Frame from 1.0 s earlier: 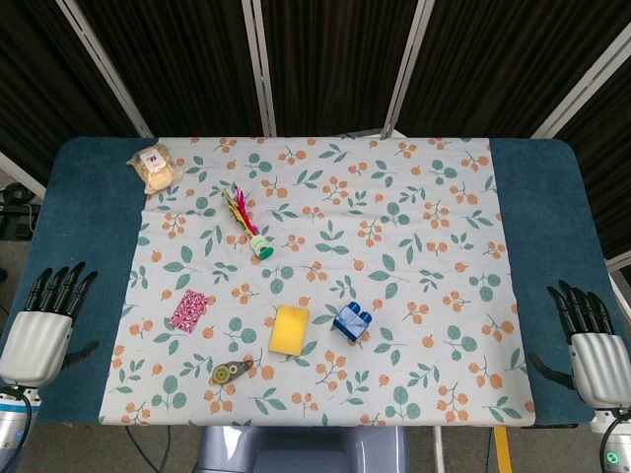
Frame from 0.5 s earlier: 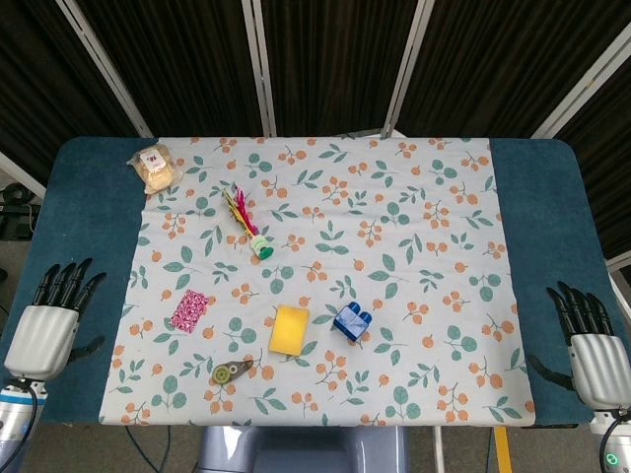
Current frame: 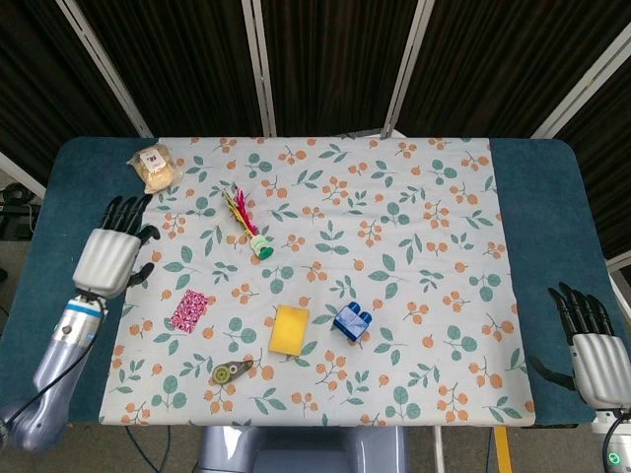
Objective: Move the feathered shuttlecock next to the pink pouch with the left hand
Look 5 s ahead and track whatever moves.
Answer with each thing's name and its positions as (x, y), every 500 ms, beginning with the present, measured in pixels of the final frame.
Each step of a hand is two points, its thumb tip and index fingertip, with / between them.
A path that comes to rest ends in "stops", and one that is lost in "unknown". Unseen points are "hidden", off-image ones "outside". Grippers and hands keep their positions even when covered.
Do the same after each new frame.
left hand: (152, 265)/(158, 236) (186, 226)/(199, 199) (213, 217)/(223, 192) (229, 219)/(240, 196) (244, 223)/(255, 201) (242, 224)/(252, 204) (239, 225)/(249, 208) (239, 226)/(248, 214) (239, 227)/(247, 219) stops
right hand: (530, 358)/(549, 289) (536, 359)/(558, 290) (536, 360)/(560, 291) (536, 360)/(561, 291) (537, 360)/(562, 291) (537, 360)/(562, 291) (535, 360)/(561, 290) stops

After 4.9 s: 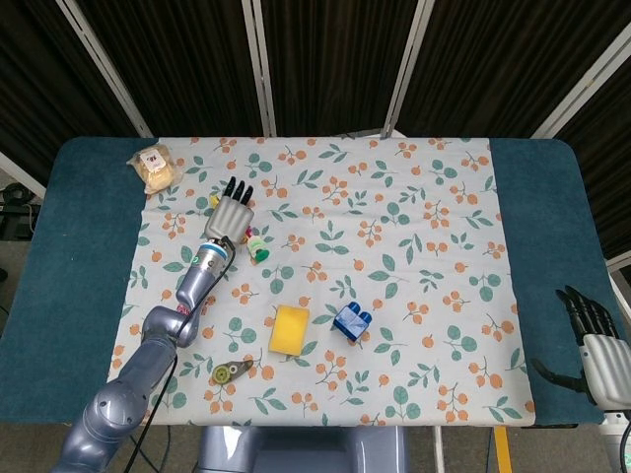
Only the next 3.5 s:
feathered shuttlecock: (244, 229) (244, 219) (240, 224) (223, 240) (210, 268) (213, 282) (219, 294) (225, 299)
left hand: (238, 228)/(246, 222) (240, 219)/(247, 212) (240, 227)/(250, 217) (226, 246)/(236, 236) (215, 276)/(224, 267) (218, 289)/(228, 281) (223, 297)/(244, 272) (191, 297)/(210, 249)

